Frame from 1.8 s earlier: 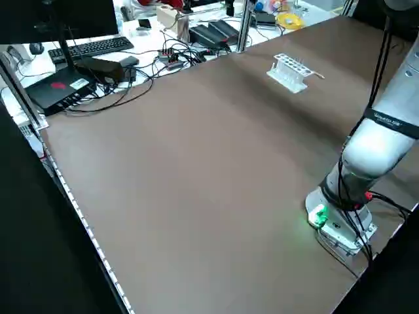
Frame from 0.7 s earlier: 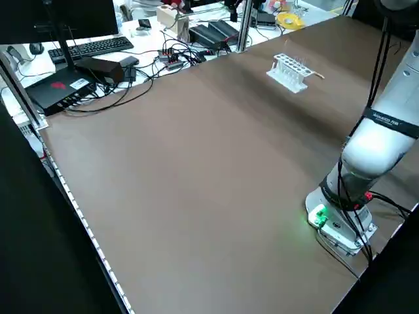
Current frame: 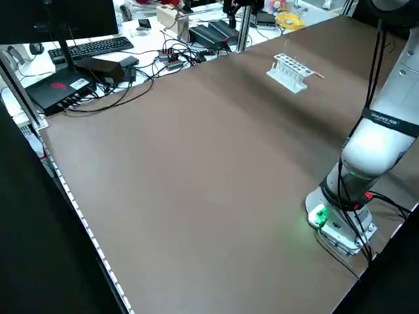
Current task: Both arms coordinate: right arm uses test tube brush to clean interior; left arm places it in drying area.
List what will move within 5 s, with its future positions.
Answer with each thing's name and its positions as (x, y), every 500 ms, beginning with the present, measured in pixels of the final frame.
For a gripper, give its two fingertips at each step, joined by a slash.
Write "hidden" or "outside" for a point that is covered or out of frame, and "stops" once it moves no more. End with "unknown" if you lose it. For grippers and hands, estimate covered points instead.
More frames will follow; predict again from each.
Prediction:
left gripper: (232, 28)/(254, 22) (230, 31)/(252, 25) (228, 35)/(249, 29) (225, 38)/(247, 32) (224, 40)/(246, 34) (223, 43)/(244, 36) (222, 44)/(243, 38) (221, 45)/(242, 39) (220, 46)/(241, 40) (218, 47)/(240, 41) (216, 48)/(238, 42)

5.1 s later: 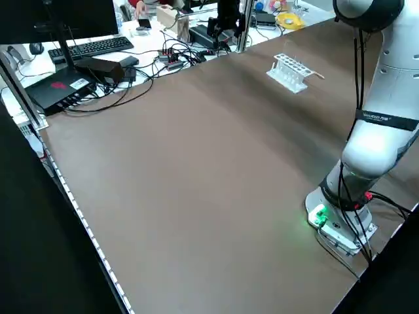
test tube brush: (310, 71) (310, 71) (310, 71) (310, 71) (310, 71) (310, 71) (310, 71) (310, 71) (312, 69) (317, 65) (322, 60)
right gripper: (336, 22)/(344, 21) (336, 22)/(343, 21) (331, 25)/(338, 25) (324, 31)/(332, 30) (315, 42)/(322, 42) (305, 54)/(312, 55) (301, 62)/(306, 63) (303, 65)/(306, 65) (305, 65)/(307, 65) (308, 61)/(309, 62) (311, 58)/(312, 58)

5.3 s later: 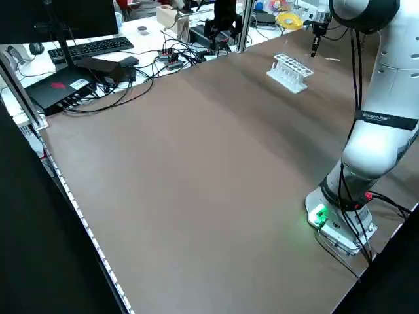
test tube brush: (324, 58) (320, 50) (317, 46) (314, 43) (309, 38) (305, 34) (301, 29) (298, 24) (296, 24) stops
right gripper: (312, 56)/(314, 56) (309, 49)/(310, 50) (308, 43)/(310, 44) (308, 38)/(310, 38) (307, 31)/(308, 32) (305, 25)/(307, 25) (304, 18)/(306, 19) (302, 11)/(304, 12) stops

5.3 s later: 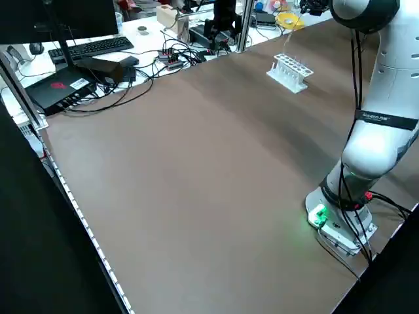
right gripper: (301, 13)/(302, 14) (301, 13)/(302, 14) (301, 13)/(302, 14) (301, 13)/(302, 14) (301, 12)/(302, 13) (301, 11)/(302, 12) (300, 11)/(302, 12) (299, 12)/(301, 13) (298, 14)/(300, 14) (297, 18)/(299, 18) (296, 22)/(298, 23)

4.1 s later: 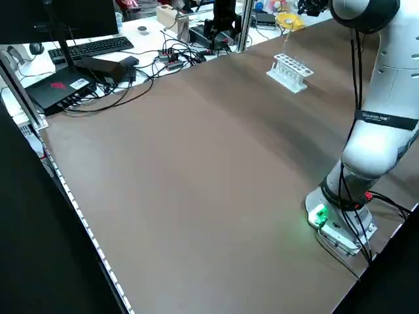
test tube brush: (293, 27) (292, 30) (291, 33) (291, 34) (291, 33) (292, 33) (294, 29) (296, 25) (301, 26) (309, 31) (312, 38)
left gripper: (213, 51)/(235, 44) (213, 51)/(235, 44) (213, 51)/(235, 44) (210, 53)/(232, 46) (204, 57)/(226, 50) (199, 60)/(220, 53) (199, 59)/(221, 52) stops
right gripper: (298, 14)/(300, 14) (297, 18)/(299, 19) (296, 22)/(298, 23) (295, 23)/(297, 24) (295, 22)/(297, 23) (295, 20)/(297, 21) (298, 15)/(300, 16) (301, 10)/(303, 10) (303, 12)/(305, 13) (307, 22)/(309, 22) (306, 30)/(308, 30)

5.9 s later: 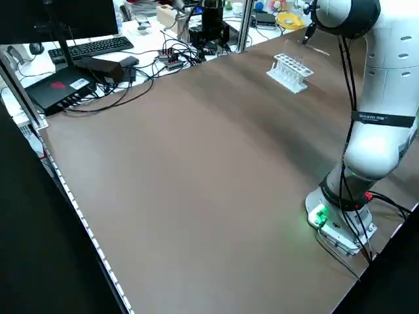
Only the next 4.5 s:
test tube brush: (314, 48) (312, 54) (310, 60) (310, 64) stops
left gripper: (200, 61)/(222, 54) (205, 60)/(226, 53) (209, 59)/(229, 53) (211, 58)/(231, 53) (210, 56)/(230, 51) (213, 35)/(234, 29) (222, 37)/(244, 31) (227, 49)/(249, 44) (229, 60)/(250, 56) (230, 71)/(251, 69)
right gripper: (303, 43)/(305, 44) (302, 49)/(304, 50) (300, 55)/(302, 56) (299, 59)/(302, 60) (297, 60)/(303, 61) (314, 37)/(321, 38) outside outside outside outside

